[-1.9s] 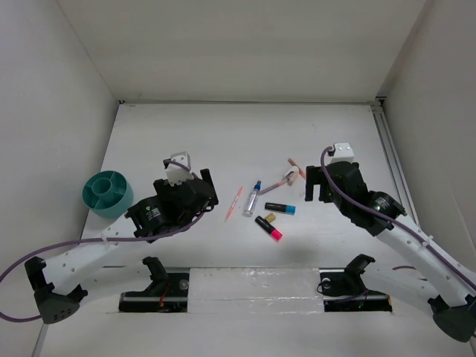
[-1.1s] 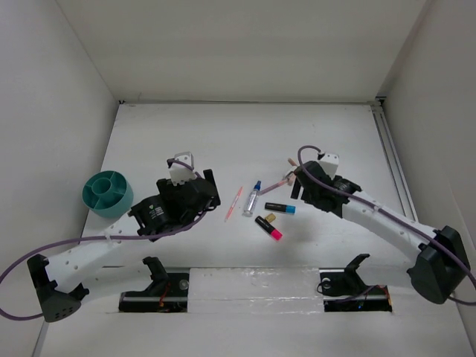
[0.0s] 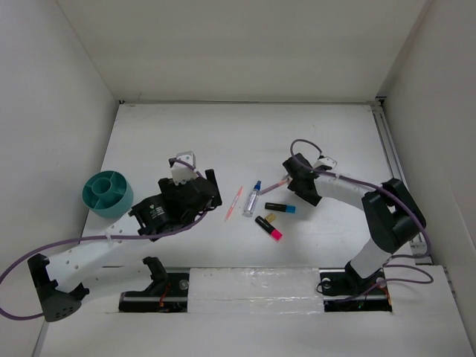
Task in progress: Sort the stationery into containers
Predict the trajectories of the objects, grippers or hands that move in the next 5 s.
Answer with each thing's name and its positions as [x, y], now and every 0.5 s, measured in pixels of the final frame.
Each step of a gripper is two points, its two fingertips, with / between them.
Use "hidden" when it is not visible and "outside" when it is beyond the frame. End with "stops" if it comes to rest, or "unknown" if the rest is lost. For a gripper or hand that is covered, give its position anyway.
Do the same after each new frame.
robot's left gripper: [184, 195]/[214, 190] [185, 195]/[215, 190] [185, 195]/[216, 191] [188, 195]/[219, 191] [205, 203]/[233, 207] [216, 199]/[240, 205] [218, 203]/[241, 210] [214, 205]/[235, 210] [218, 206]/[232, 209] [222, 205]/[233, 208] [230, 206]/[231, 206]
robot's right gripper: [299, 189]/[313, 199] [298, 187]/[311, 197] [303, 192]/[306, 195] [304, 192]/[305, 193] [299, 174]/[301, 175] [310, 168]/[312, 168] [317, 167]/[318, 167] [315, 167]/[317, 168] [315, 167]/[317, 168] [315, 168]/[316, 168] [310, 166]/[312, 166]

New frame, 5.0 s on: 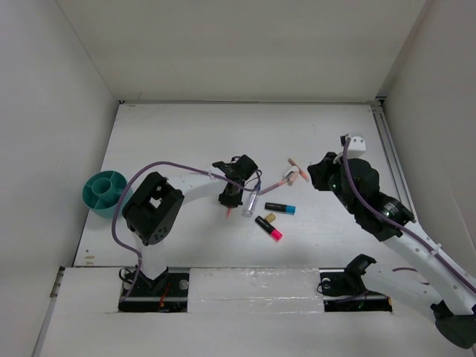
orange highlighter pen: [231, 202] [227, 196] [228, 185] stops
clear pen cap: [310, 165] [300, 162] [278, 145] [257, 144] [240, 143] [237, 147] [237, 149] stops
robot's left gripper: [230, 206]/[231, 206] [226, 200]/[228, 201] [228, 192]/[229, 192] stops
robot's right gripper: [310, 166]/[312, 166] [301, 162]/[302, 162] [277, 147]/[278, 147] [253, 142]/[253, 142] [239, 144]/[239, 144] [236, 149]/[236, 149] stops

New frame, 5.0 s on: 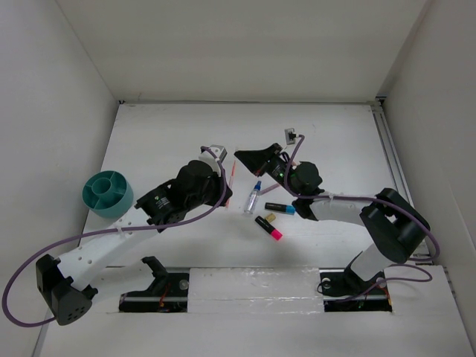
clear pen cap: [236, 151] [235, 153] [234, 156] [233, 158] [232, 159] stops
robot's left gripper: [229, 192]/[231, 192] [229, 191]/[230, 191] [227, 192]/[228, 193] [227, 194]/[228, 194] [228, 191]/[229, 192] [226, 192]/[227, 192] [225, 191]/[227, 191] [224, 189]/[225, 189] [222, 189]/[223, 189] stops
robot's right gripper: [236, 152]/[236, 152] [234, 154]/[235, 154] [234, 158]/[235, 157] [234, 160]/[234, 160] [231, 161]/[231, 161] stops

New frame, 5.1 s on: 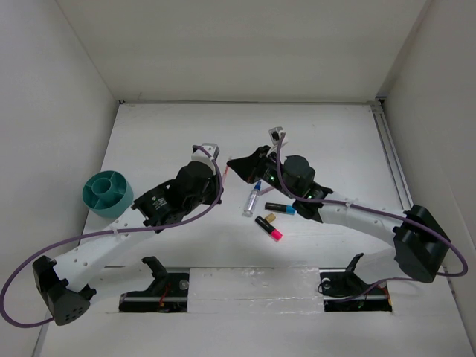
orange highlighter pen: [222, 183] [222, 183] [220, 176] [217, 168] hidden hidden [101, 139] [90, 148] [87, 158] [96, 169] [93, 169]
clear pen cap: [229, 160] [228, 161] [224, 155] [219, 147] hidden hidden [84, 123] [73, 132] [71, 145] [83, 158] [79, 158]
robot's left gripper: [220, 187]/[221, 187] [219, 188]/[220, 188] [218, 188]/[219, 188] [216, 173]/[217, 173] [205, 164]/[207, 164] [142, 146]/[144, 145] [95, 148]/[96, 146] [94, 154]/[94, 153] [93, 165]/[94, 164] [104, 175]/[104, 174] [103, 176]/[103, 175]
robot's right gripper: [228, 164]/[229, 163] [228, 165]/[229, 165] [227, 165]/[228, 165] [224, 187]/[228, 185] [233, 190]/[237, 188] [241, 190]/[246, 188] [242, 193]/[246, 191] [240, 201]/[244, 200] [241, 203]/[244, 201] [241, 203]/[244, 201] [248, 197]/[251, 195]

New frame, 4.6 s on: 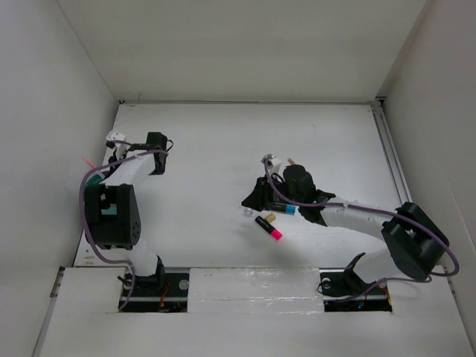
orange highlighter pen: [97, 170] [93, 169] [88, 167] [81, 170] [84, 171] [87, 171] [91, 175] [93, 177] hidden [103, 188] [103, 188]
clear pen cap: [85, 159] [79, 158] [72, 156] [64, 159] [68, 162] [70, 163] [76, 166] [79, 168] hidden [89, 183] [89, 183]
robot's left gripper: [105, 179]/[105, 178] [101, 176]/[102, 175] [97, 175]/[98, 174] [88, 175]/[89, 174] [92, 180]/[92, 179] [94, 179]/[94, 178] [99, 182]/[99, 181] [98, 186]/[100, 182] [98, 185]/[105, 173] [109, 167]/[123, 146] [138, 140]/[168, 123]
robot's right gripper: [242, 203]/[245, 201] [248, 198]/[251, 196] [250, 200]/[254, 197] [251, 201]/[254, 199] [251, 202]/[254, 200] [253, 200]/[256, 199] [254, 197]/[257, 195] [256, 196]/[259, 194] [257, 196]/[260, 194] [257, 195]/[260, 193] [287, 173]/[298, 167]

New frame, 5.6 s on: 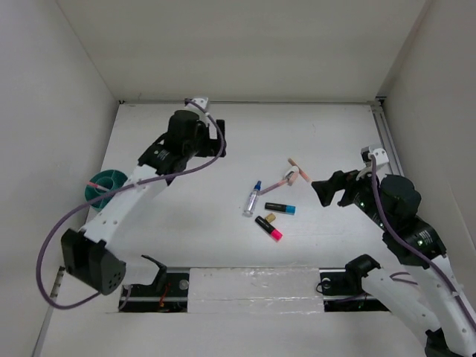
purple pen with pink end: [273, 187] [273, 187] [273, 187] [273, 187] [273, 187] [273, 187] [273, 186] [271, 184] [267, 178] [271, 160] hidden
clear bottle with blue cap: [252, 199] [252, 199] [252, 199] [252, 199] [252, 199] [252, 199] [252, 198] [250, 197] [245, 196] stops
robot's left gripper: [196, 140]/[224, 143] [260, 154]/[281, 171] [265, 168]/[279, 186] [271, 170]/[284, 187] [270, 180]/[279, 192] [273, 181]/[280, 190] [275, 183]/[278, 188] [275, 185]/[275, 186] [270, 180]/[271, 181] [275, 160]/[276, 161] [212, 100]/[214, 100]
robot's right gripper: [313, 181]/[337, 174] [321, 186]/[346, 179] [321, 190]/[345, 181] [319, 193]/[343, 183] [319, 194]/[343, 184] [319, 195]/[343, 185] [319, 195]/[342, 185] [318, 195]/[342, 185] [318, 195]/[342, 185] [317, 196]/[340, 185] [314, 198]/[337, 187]

